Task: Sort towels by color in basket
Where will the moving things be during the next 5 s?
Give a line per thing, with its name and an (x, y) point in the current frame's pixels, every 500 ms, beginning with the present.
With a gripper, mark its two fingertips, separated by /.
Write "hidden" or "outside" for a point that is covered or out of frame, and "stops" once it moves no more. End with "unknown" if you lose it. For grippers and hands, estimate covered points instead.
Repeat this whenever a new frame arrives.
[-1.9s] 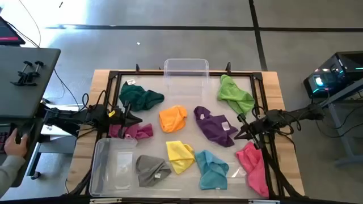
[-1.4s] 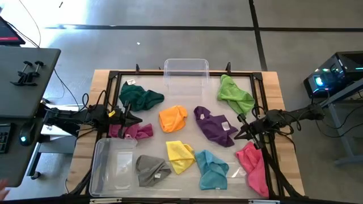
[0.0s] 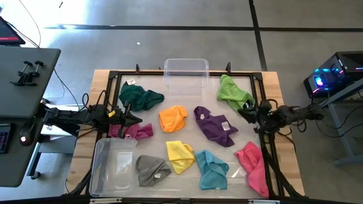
purple towel: (216, 127) (216, 127) (216, 127) (215, 126) (210, 122) (206, 118) (201, 111) (194, 95) (187, 78) (184, 71) (187, 77)
robot's right gripper: (238, 110)/(238, 110) (242, 99)/(242, 99) (218, 123)/(220, 117) (209, 133)/(212, 124) (208, 131)/(209, 129) (205, 126)/(205, 125) (195, 104)/(195, 104) (194, 68)/(194, 68) (184, 62)/(185, 62) (182, 73)/(182, 73) (186, 80)/(187, 79)

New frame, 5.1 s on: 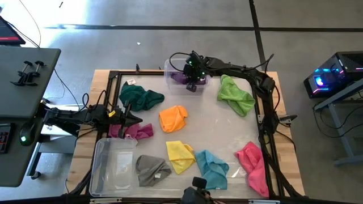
robot's right gripper: (187, 81)/(188, 80) (188, 82)/(189, 81) (186, 81)/(188, 77) (183, 72)/(185, 68) (186, 80)/(189, 75) (189, 87)/(192, 81) (200, 100)/(204, 96) (213, 111)/(217, 109) (220, 129)/(224, 126) (227, 140)/(232, 137) (228, 146)/(230, 141)

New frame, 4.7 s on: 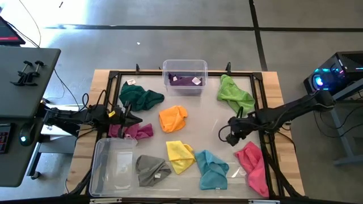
robot's left gripper: (142, 121)/(142, 121) (142, 121)/(142, 121) (142, 121)/(142, 121) (140, 118)/(140, 118) (140, 112)/(140, 112) (142, 105)/(142, 105) (155, 114)/(156, 118) (165, 135)/(162, 143) (181, 144)/(178, 152) (184, 149)/(181, 156) (182, 152)/(180, 156)
robot's right gripper: (228, 143)/(232, 140) (227, 144)/(230, 139) (225, 142)/(228, 137) (222, 141)/(224, 137) (221, 141)/(224, 136) (220, 137)/(223, 132) (220, 136)/(223, 131) (221, 137)/(223, 131) (224, 137)/(226, 131) stops

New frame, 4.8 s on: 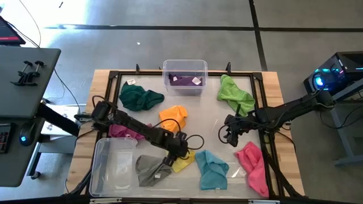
yellow towel: (180, 156) (181, 157) (186, 148) (182, 134) (161, 139) (137, 153) (120, 163) (120, 167) (119, 165) stops
robot's left gripper: (182, 150)/(179, 156) (181, 154)/(181, 155) (187, 142)/(187, 142) (181, 126)/(181, 126) (161, 135)/(161, 135) (133, 145)/(133, 145) (117, 158)/(117, 158) (120, 162)/(120, 162) (120, 156)/(120, 157) (115, 156)/(118, 161) (117, 164)/(119, 168)
robot's right gripper: (224, 137)/(226, 131) (224, 137)/(226, 131) (221, 134)/(225, 129) (219, 132)/(222, 127) (216, 128)/(220, 123) (216, 128)/(220, 123) (216, 126)/(220, 121) stops

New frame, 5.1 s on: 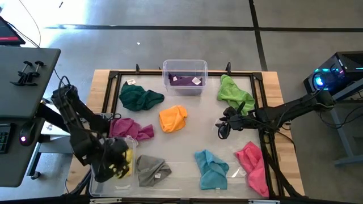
dark green towel: (140, 97) (140, 97) (140, 97) (140, 97) (140, 97) (140, 97) (141, 97) (144, 98) (143, 97) (144, 85) (154, 63)
robot's left gripper: (128, 157)/(131, 161) (151, 130)/(154, 134) (164, 117)/(167, 120) (151, 98)/(155, 100) (137, 96)/(146, 98) (133, 94)/(143, 97) (134, 97)/(143, 100) (141, 101)/(145, 103) (140, 100)/(140, 100) (142, 83)/(143, 84) (150, 59)/(150, 60)
robot's right gripper: (215, 125)/(219, 120) (215, 124)/(219, 120) (215, 124)/(218, 120) (215, 124)/(219, 120) (215, 126)/(218, 121) (215, 118)/(220, 115) (215, 112)/(220, 110) stops

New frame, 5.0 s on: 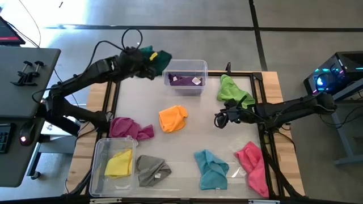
dark green towel: (152, 63) (181, 64) (190, 75) (189, 75) (188, 75) stops
robot's left gripper: (149, 60)/(149, 60) (177, 64)/(177, 64) (186, 73)/(186, 73) (185, 74)/(185, 74) (182, 70)/(185, 73) (181, 70)/(186, 73) (180, 64)/(187, 68) (185, 63)/(190, 66) (189, 70)/(191, 72) (184, 92)/(185, 94) (177, 122)/(177, 125)

